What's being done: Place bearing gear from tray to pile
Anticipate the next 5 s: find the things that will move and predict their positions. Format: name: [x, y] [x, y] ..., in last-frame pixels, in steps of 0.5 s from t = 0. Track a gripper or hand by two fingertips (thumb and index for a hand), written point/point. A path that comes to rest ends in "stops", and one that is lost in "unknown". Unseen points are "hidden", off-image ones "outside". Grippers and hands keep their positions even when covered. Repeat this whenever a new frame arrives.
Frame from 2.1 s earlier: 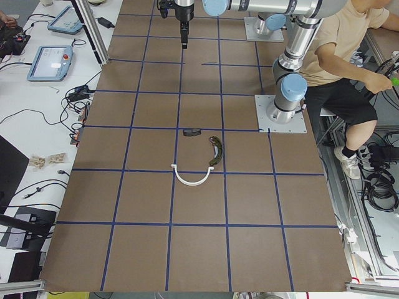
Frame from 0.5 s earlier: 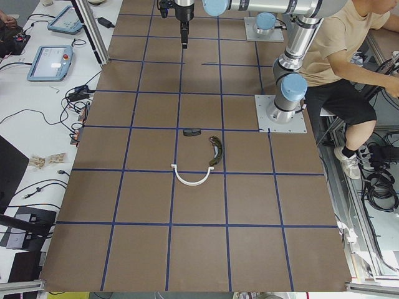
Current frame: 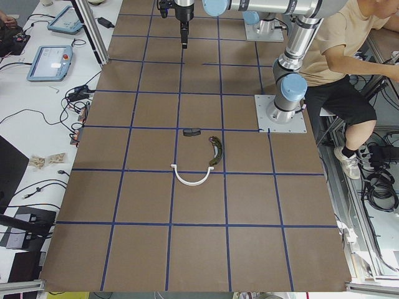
hand on the left: outside outside outside outside [393, 76]/[393, 82] [383, 78]/[382, 84] [366, 81]/[363, 87] [353, 89]/[348, 96] [346, 99]/[342, 106] [344, 95]/[340, 103] [348, 87]/[346, 95]
hand on the right: outside outside outside outside outside outside outside [360, 60]/[362, 66] [347, 99]/[346, 107] [349, 102]/[348, 109] [345, 100]/[343, 106]
robot's right gripper: outside outside outside outside outside outside outside outside [199, 8]/[199, 7] [190, 39]/[190, 38] [188, 55]/[189, 54]

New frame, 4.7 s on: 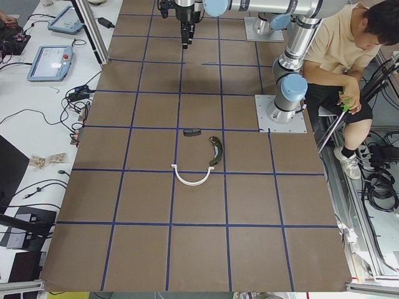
small black bearing gear: hidden hidden [190, 66] [190, 66] [190, 66] [190, 66] [190, 66] [190, 67] [190, 69] [187, 71] [184, 73]
hand on the left: [343, 94]/[340, 102] [350, 84]/[349, 91] [358, 73]/[357, 79] [361, 67]/[361, 73] [359, 65]/[361, 72] [358, 63]/[360, 70] stops
hand on the right: [349, 103]/[348, 110] [343, 98]/[340, 104] [336, 93]/[332, 98] [333, 91]/[328, 95] stops
robot's left gripper: [185, 49]/[185, 36] [185, 49]/[185, 36] [184, 49]/[184, 36] [183, 49]/[183, 37] [186, 54]/[185, 44] [192, 65]/[191, 55] [192, 70]/[190, 61] [190, 70]/[188, 61] [190, 70]/[189, 63] [190, 68]/[189, 66] [184, 73]/[184, 71]
robot's right gripper: [189, 47]/[189, 46] [188, 55]/[189, 53] [191, 29]/[190, 23] outside outside outside outside outside outside outside outside

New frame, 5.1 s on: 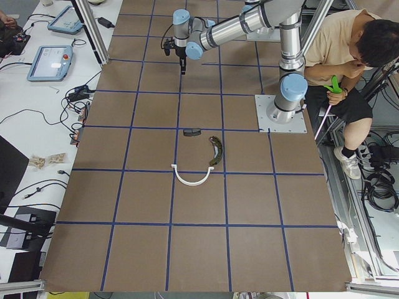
small black bearing gear: [183, 73] [183, 102] [183, 130] [183, 144] stops
hand on the left: [361, 64]/[363, 69] [357, 72]/[357, 78] [353, 80]/[351, 87] [346, 89]/[343, 96] [336, 98]/[332, 105] [326, 108]/[322, 115] [321, 112]/[316, 119] stops
hand on the right: [332, 90]/[327, 94] [332, 91]/[327, 94] [332, 91]/[327, 95] [337, 86]/[332, 90] [345, 76]/[341, 81] [354, 66]/[350, 72] [357, 62]/[353, 68] [355, 64]/[351, 69] [354, 65]/[349, 70] [353, 66]/[347, 71] [352, 67]/[346, 73]
robot's left gripper: [183, 76]/[183, 73] [181, 106]/[182, 103] [183, 138]/[185, 134] [183, 146]/[184, 142] [173, 140]/[177, 126] [168, 110]/[171, 96] [176, 77]/[176, 65] [185, 63]/[183, 52] [188, 62]/[186, 52] [187, 63]/[186, 54] [185, 62]/[184, 55]
robot's right gripper: outside outside [190, 20]/[190, 18] [185, 50]/[187, 49] [183, 56]/[187, 52] [176, 36]/[181, 31] [179, 9]/[181, 2] outside outside outside outside

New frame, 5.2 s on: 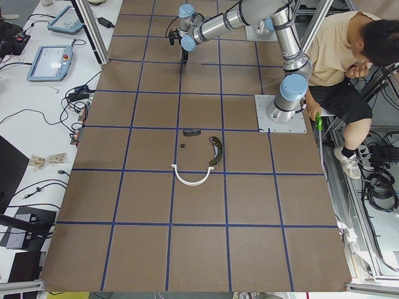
small black bearing gear: [185, 60] [180, 64] [175, 68] [174, 93] [174, 121] [177, 145] [179, 147] [182, 149] stops
hand on the right: [352, 67]/[346, 73] [353, 66]/[347, 72] [353, 65]/[349, 70] [346, 78]/[345, 83] [338, 91]/[340, 98] [337, 92]/[338, 99] [335, 90]/[334, 95] [334, 87]/[331, 92] [338, 80]/[334, 83] [350, 65]/[346, 68] [349, 65]/[345, 68]
robot's left gripper: [185, 63]/[184, 56] [183, 61]/[183, 59] [176, 67]/[176, 64] [174, 94]/[174, 91] [175, 125]/[176, 121] [178, 147]/[179, 143] [180, 152]/[181, 149] [182, 154]/[184, 147] [179, 141]/[182, 131] [170, 93]/[173, 81] [182, 57]/[184, 44]

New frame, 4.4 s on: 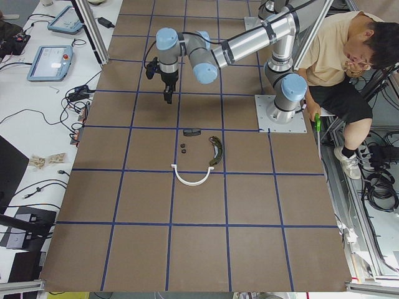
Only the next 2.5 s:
robot's left gripper: [170, 105]/[174, 93] [180, 62]/[182, 50] [183, 47]/[186, 35] stops

